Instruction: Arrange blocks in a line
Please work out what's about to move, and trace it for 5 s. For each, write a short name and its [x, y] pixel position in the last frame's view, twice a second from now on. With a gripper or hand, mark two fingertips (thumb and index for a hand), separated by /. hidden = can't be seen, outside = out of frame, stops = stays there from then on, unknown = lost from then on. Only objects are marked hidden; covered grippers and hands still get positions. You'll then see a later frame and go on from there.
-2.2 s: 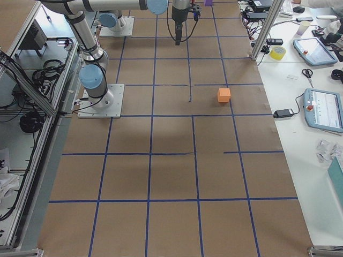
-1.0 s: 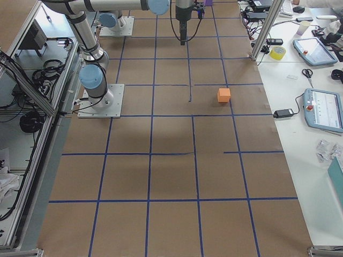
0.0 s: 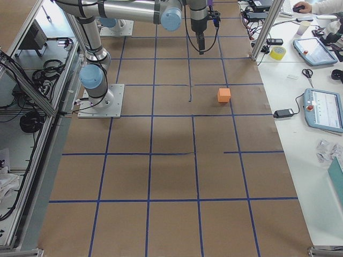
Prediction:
orange block: [224, 95] [224, 95] [224, 95] [224, 95] [227, 91] [231, 86] [228, 70] [222, 51] [215, 44] [208, 39] [207, 40]
human hand: [299, 11]/[294, 7] [299, 11]/[293, 7] [299, 10]/[293, 7] [299, 10]/[294, 6] [299, 10]/[294, 6] [299, 10]/[294, 6] [299, 10]/[294, 6] [299, 10]/[294, 6] [302, 10]/[298, 5] [305, 10]/[302, 4] [313, 14]/[310, 8]
robot's right gripper: [200, 44]/[202, 55] [218, 65]/[220, 76] [224, 77]/[225, 88] [224, 86]/[225, 97] [223, 90]/[225, 101] [230, 86]/[231, 93] [230, 63]/[231, 70] [222, 47]/[222, 54] [215, 42]/[214, 48] [209, 38]/[207, 43] [206, 37]/[204, 44]

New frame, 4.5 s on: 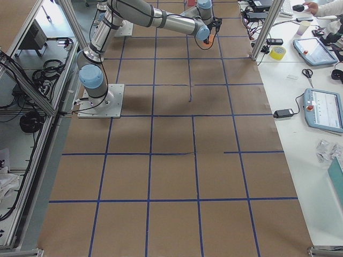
orange block: [208, 39] [207, 40] [205, 42] [204, 43] [204, 43] [204, 43] [204, 43] [204, 43] [204, 43] [205, 39] [206, 31]
human hand: [305, 10]/[303, 4] [313, 14]/[311, 8] [321, 18]/[319, 12] [326, 21]/[325, 15] stops
robot's left gripper: outside outside outside outside [195, 6]/[201, 12] [200, 24]/[208, 29] [202, 32]/[211, 37] [201, 35]/[210, 40] [200, 37]/[208, 43] [201, 37]/[208, 43] [204, 36]/[208, 40]
robot's right gripper: [208, 38]/[207, 43] [206, 36]/[204, 44] [209, 30]/[206, 40] [213, 27]/[211, 38] [208, 30]/[208, 41] [196, 31]/[197, 42] [188, 33]/[190, 44] [189, 34]/[191, 45] [192, 32]/[194, 43] [192, 29]/[194, 40] [191, 28]/[193, 39]

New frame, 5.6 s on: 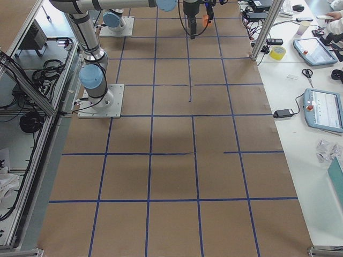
robot's left gripper: [207, 18]/[208, 22] [203, 4]/[204, 7] outside outside outside outside outside/[201, 0] stops

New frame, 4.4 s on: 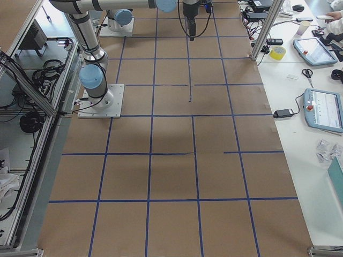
robot's left gripper: outside/[201, 2] outside/[200, 2] outside/[200, 2] [200, 0]/[200, 4] outside/[201, 0] outside outside outside outside outside outside
robot's right gripper: [190, 29]/[192, 40] [190, 31]/[192, 42] [190, 32]/[192, 42] [190, 34]/[192, 43] [190, 34]/[193, 43] [189, 33]/[192, 42] [183, 31]/[187, 42] stops

